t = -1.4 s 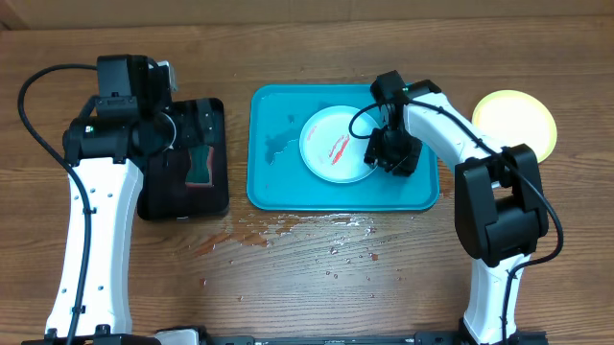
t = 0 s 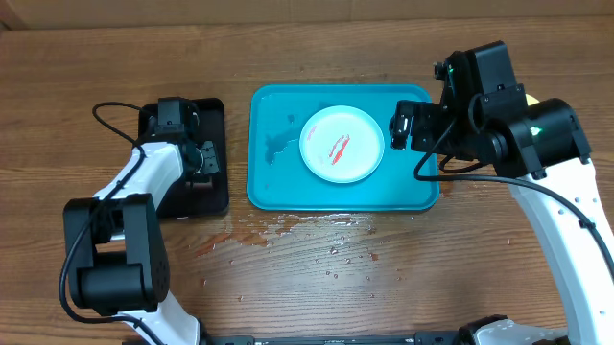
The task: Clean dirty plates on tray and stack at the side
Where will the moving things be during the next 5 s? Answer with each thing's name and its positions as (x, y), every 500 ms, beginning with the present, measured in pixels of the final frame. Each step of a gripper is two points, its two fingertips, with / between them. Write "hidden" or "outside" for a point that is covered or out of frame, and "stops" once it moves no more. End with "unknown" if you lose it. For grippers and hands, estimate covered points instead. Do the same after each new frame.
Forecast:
green and pink sponge: (200, 168) (196, 168) (193, 169) (191, 169) (194, 164) (194, 157) stops
robot's left gripper: (190, 170)/(212, 164) (195, 169)/(206, 166) (201, 169)/(201, 169) (182, 168)/(182, 167) (195, 159)/(195, 159) (199, 157)/(200, 157) (186, 148)/(186, 148) (176, 167)/(198, 160) (180, 174)/(203, 167) (186, 174)/(202, 169) (193, 173)/(194, 172)

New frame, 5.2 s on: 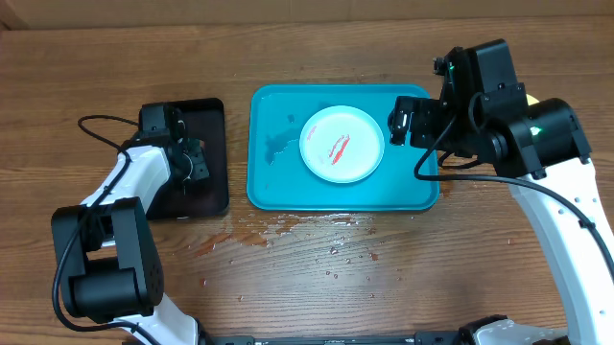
green and pink sponge: (192, 158) (192, 160) (192, 163) (192, 164) (193, 164) (193, 164) (193, 164) (193, 165) (190, 164) (176, 152) (174, 159)
robot's left gripper: (183, 180)/(205, 172) (173, 157)/(200, 147) (177, 159)/(201, 151) (181, 161)/(203, 154) (183, 160)/(202, 153) (180, 159)/(205, 151) (183, 156)/(202, 149) (191, 156)/(197, 154) (190, 156)/(190, 156) (173, 138)/(173, 138) (170, 147)/(170, 147)

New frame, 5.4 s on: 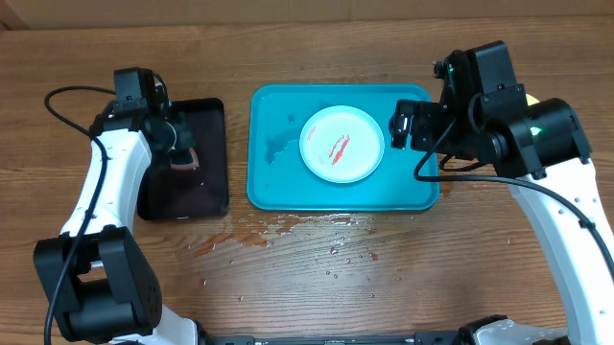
light blue plate: (342, 144) (342, 144) (342, 144) (340, 146) (336, 148) (326, 148) (315, 147) (310, 147) stops
green and pink sponge: (183, 154) (184, 156) (184, 160) (186, 163) (200, 164) (242, 162) (284, 159) (305, 158) (301, 157) (297, 156) (310, 152)
robot's left gripper: (181, 143)/(181, 143) (182, 144)/(182, 143) (183, 148)/(183, 148) (184, 151)/(184, 151) (209, 145)/(209, 145) (280, 129)/(280, 129) (309, 144)/(309, 144) (313, 141)/(313, 141) (297, 146)/(298, 146) (295, 144)/(296, 144) (318, 136)/(318, 136)
robot's right gripper: (390, 129)/(443, 133) (385, 132)/(435, 132) (376, 148)/(408, 150) (380, 157)/(393, 158) (379, 156)/(379, 156) (355, 159)/(355, 159) (350, 158)/(350, 159) stops

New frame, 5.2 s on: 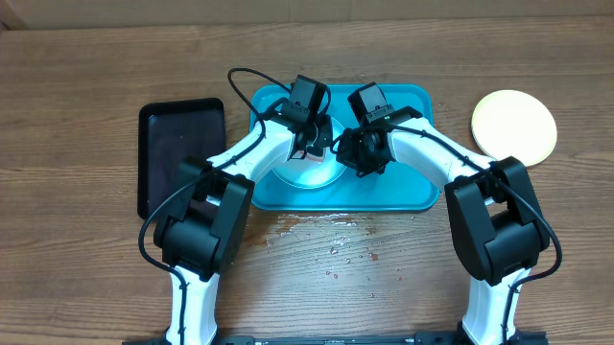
green and pink sponge: (313, 149) (288, 153) (296, 155) (310, 152) (296, 156) (284, 157) (301, 153) (304, 158) (289, 161) (270, 151) (199, 143)
robot's left gripper: (318, 134)/(318, 134) (286, 142)/(286, 142) (293, 142)/(293, 142) (316, 138)/(317, 138) (311, 142)/(311, 142) (278, 153)/(279, 153) (306, 136)/(307, 136) (312, 152)/(312, 152) (285, 150)/(285, 150) (273, 141)/(274, 141) (184, 117)/(185, 117)

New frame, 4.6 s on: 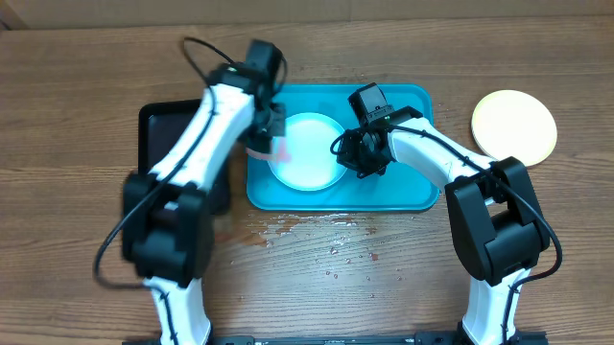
light blue plate: (307, 151) (307, 151) (307, 152) (315, 153) (346, 145) (388, 119) (398, 79) (357, 71) (356, 74) (356, 75) (334, 95)
green and pink sponge: (266, 148) (183, 142) (179, 161) (188, 173) stops
robot's left gripper: (262, 133)/(262, 133) (169, 120)/(170, 120) (182, 164)/(183, 164) (170, 162)/(206, 150) (160, 117)/(210, 103) (170, 125)/(219, 111) stops
robot's right gripper: (351, 164)/(351, 164) (351, 164)/(351, 164) (351, 164)/(351, 164) (355, 167)/(355, 167) (396, 143)/(396, 143) (436, 125)/(436, 125) (429, 96)/(430, 96) (388, 91)/(388, 91) (386, 87)/(386, 87) (387, 86)/(387, 86) (374, 99)/(374, 99)

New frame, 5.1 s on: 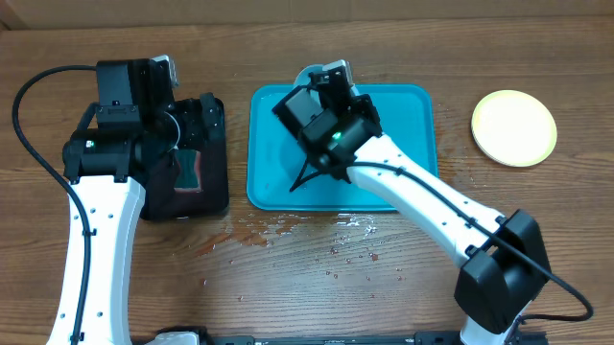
light blue plate: (328, 100) (384, 94) (464, 96) (527, 100) (520, 115) (514, 127) stops
robot's left gripper: (170, 126)/(219, 112) (170, 128)/(219, 114) (170, 130)/(219, 116) (170, 130)/(219, 116) (170, 130)/(219, 116) (171, 137)/(220, 125) (172, 153)/(222, 141) (216, 163)/(269, 169) (231, 191)/(279, 193) (232, 193)/(280, 193) (224, 188)/(273, 187)
robot's right gripper: (367, 107)/(367, 107) (431, 104)/(431, 104) (572, 113)/(572, 113) (557, 135)/(557, 135) (547, 135)/(561, 151) (533, 122)/(555, 142) (429, 116)/(461, 126) (412, 169)/(449, 171) (404, 199)/(451, 202) (400, 201)/(446, 204) (395, 207)/(440, 211)

